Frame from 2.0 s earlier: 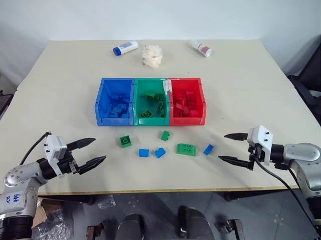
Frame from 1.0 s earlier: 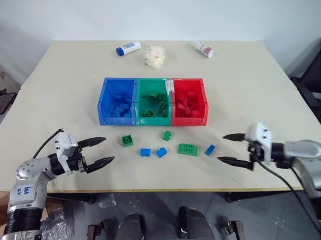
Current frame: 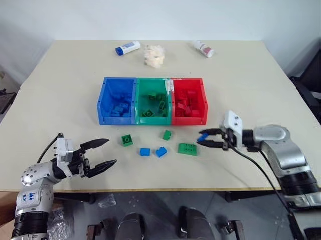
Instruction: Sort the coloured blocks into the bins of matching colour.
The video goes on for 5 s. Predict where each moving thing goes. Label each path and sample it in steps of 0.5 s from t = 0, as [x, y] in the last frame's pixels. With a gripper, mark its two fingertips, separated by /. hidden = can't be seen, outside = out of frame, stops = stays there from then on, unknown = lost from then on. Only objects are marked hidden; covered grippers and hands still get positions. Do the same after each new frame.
narrow blue block: [202, 137] [131, 102] [108, 99] [107, 100] [110, 100] [110, 100] [109, 100] [106, 101] [108, 100] stops
large green block: [187, 149] [185, 149] [184, 149] [184, 149] [185, 149] [186, 149] [185, 143] [154, 101] [151, 107] stops
left gripper: [109, 140]/[117, 160] [113, 137]/[121, 158] [114, 137]/[122, 158] [115, 137]/[122, 159] [116, 139]/[121, 162] [104, 141]/[109, 165] [102, 144]/[107, 168] [105, 142]/[110, 166] [106, 140]/[111, 165] [107, 137]/[111, 161] [108, 139]/[112, 163]
right gripper: [199, 133]/[196, 143] [130, 96]/[126, 108] [134, 90]/[125, 108] [163, 109]/[155, 130] [190, 133]/[187, 155] [181, 137]/[178, 155] [181, 138]/[177, 149] [155, 80]/[147, 96] [175, 113]/[170, 136] [212, 139]/[210, 161] [169, 132]/[165, 151]

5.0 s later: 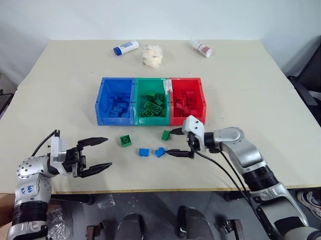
small green block: [166, 136] [164, 136] [161, 140] [152, 112] [145, 106] [142, 107] stops
small blue block: [160, 152] [159, 152] [159, 154] [160, 155] [160, 156] [159, 156] [160, 155] [154, 156] [130, 158] stops
small blue block: [144, 152] [143, 152] [143, 152] [143, 152] [144, 152] [143, 153] [143, 152] [135, 153] [96, 157] [81, 155] [80, 156]
square green block: [126, 141] [124, 141] [124, 141] [124, 141] [126, 141] [124, 141] [124, 141] [124, 140] [123, 136] stops
left gripper: [108, 139]/[112, 163] [105, 143]/[111, 167] [106, 142]/[112, 166] [108, 141]/[113, 165] [110, 139]/[115, 164] [111, 141]/[115, 165] [111, 141]/[115, 166] [111, 143]/[115, 168] stops
right gripper: [169, 132]/[165, 151] [163, 127]/[157, 145] [161, 134]/[157, 145] [155, 101]/[151, 112] [166, 102]/[159, 122] [198, 135]/[197, 158] [181, 142]/[181, 165] [162, 145]/[160, 162] [157, 150]/[157, 152] [164, 145]/[164, 150] [176, 137]/[176, 159]

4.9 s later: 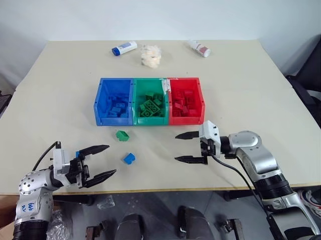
small blue block: [129, 158] [129, 159] [131, 158] [130, 159] [124, 131] [120, 113] stops
small blue block: [80, 155] [80, 156] [83, 155] [81, 155] hidden [81, 156] [82, 155] [82, 155] [81, 156] [93, 143] [107, 117]
left gripper: [110, 146]/[116, 170] [104, 143]/[118, 163] [108, 155]/[125, 173] [127, 155]/[135, 165] [121, 128]/[128, 134] [107, 103]/[123, 115] [83, 131]/[102, 145] [58, 156]/[79, 170] [74, 154]/[92, 165] [90, 137]/[105, 146] [103, 107]/[118, 116]
right gripper: [175, 137]/[174, 158] [181, 136]/[182, 160] [184, 137]/[187, 160] [184, 136]/[185, 159] [186, 135]/[186, 158] [186, 133]/[185, 156] [186, 133]/[187, 156] [184, 133]/[186, 156] [183, 133]/[185, 156] [184, 134]/[185, 157] [186, 134]/[185, 157]

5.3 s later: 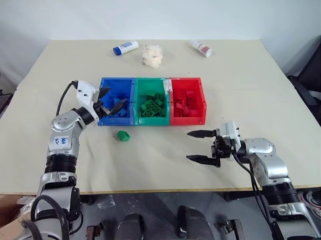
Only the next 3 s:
square green block: [123, 136] [123, 136] [124, 136] [125, 137] [127, 138] [142, 124] [151, 104]
left gripper: [111, 89]/[126, 99] [92, 125]/[106, 141] [85, 146]/[97, 163] [106, 140]/[115, 153] [127, 135]/[132, 143] [145, 118]/[152, 127] [155, 93]/[166, 107]
right gripper: [187, 134]/[186, 157] [188, 136]/[188, 159] [189, 136]/[189, 159] [189, 135]/[188, 158] [189, 135]/[188, 158] [201, 127]/[197, 148] [211, 116]/[203, 136]

